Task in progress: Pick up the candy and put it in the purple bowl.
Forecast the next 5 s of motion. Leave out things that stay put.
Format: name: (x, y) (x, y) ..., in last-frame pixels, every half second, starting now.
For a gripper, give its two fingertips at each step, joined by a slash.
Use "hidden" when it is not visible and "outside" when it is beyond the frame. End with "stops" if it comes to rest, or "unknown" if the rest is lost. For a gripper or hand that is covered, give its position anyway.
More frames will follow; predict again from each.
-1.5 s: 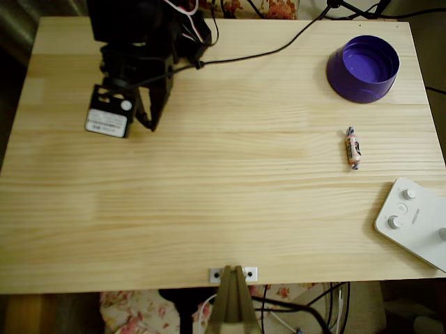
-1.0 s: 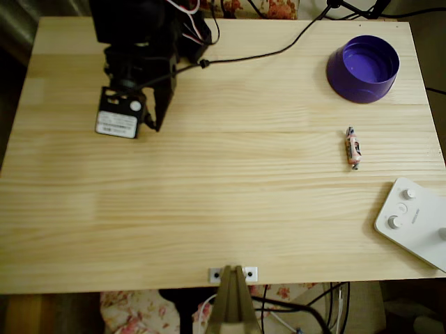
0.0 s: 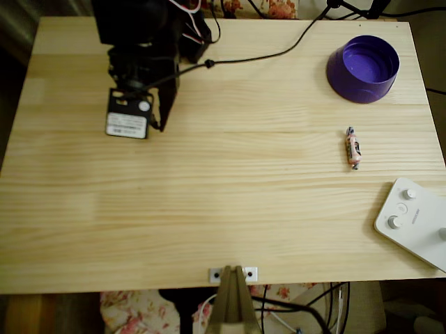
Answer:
gripper: (162, 131)/(161, 131) (172, 132)/(172, 132) (200, 122)/(199, 122) (216, 102)/(215, 102) (237, 87)/(236, 87) (247, 88)/(247, 88) (264, 91)/(264, 91) (302, 114)/(302, 114) (350, 123)/(349, 123) (354, 135)/(352, 135) (367, 134)/(356, 134)

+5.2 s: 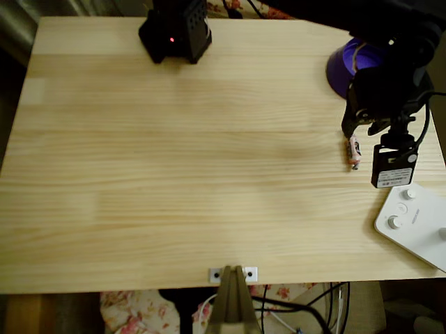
wrapped candy: (353, 148) (353, 148) (353, 148) (353, 148) (353, 148) (363, 149) (365, 149) (369, 141) (357, 117) (344, 81) (352, 50)
gripper: (368, 135)/(349, 136) (368, 137)/(337, 139) (377, 142)/(346, 145) (371, 144)/(338, 146) (370, 143)/(339, 145) (365, 142)/(355, 142) (364, 142)/(356, 142) (370, 132)/(362, 132) (356, 106)/(348, 107) (330, 71)/(322, 73) (339, 35)/(332, 41)

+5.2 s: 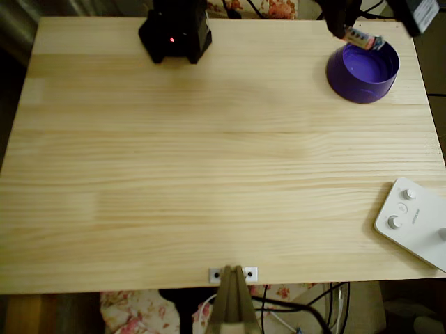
wrapped candy: (360, 38) (386, 27) (401, 17) (403, 24) (385, 44) (368, 64) (364, 68) stops
gripper: (348, 30)/(342, 37) (374, 24)/(370, 32) (390, 15)/(387, 23) (392, 22)/(389, 30) (393, 22)/(388, 37) (384, 25)/(381, 34) (359, 56)/(355, 60) (248, 116)/(243, 118) (162, 134)/(157, 134) (157, 134)/(153, 133) (157, 134)/(153, 134)

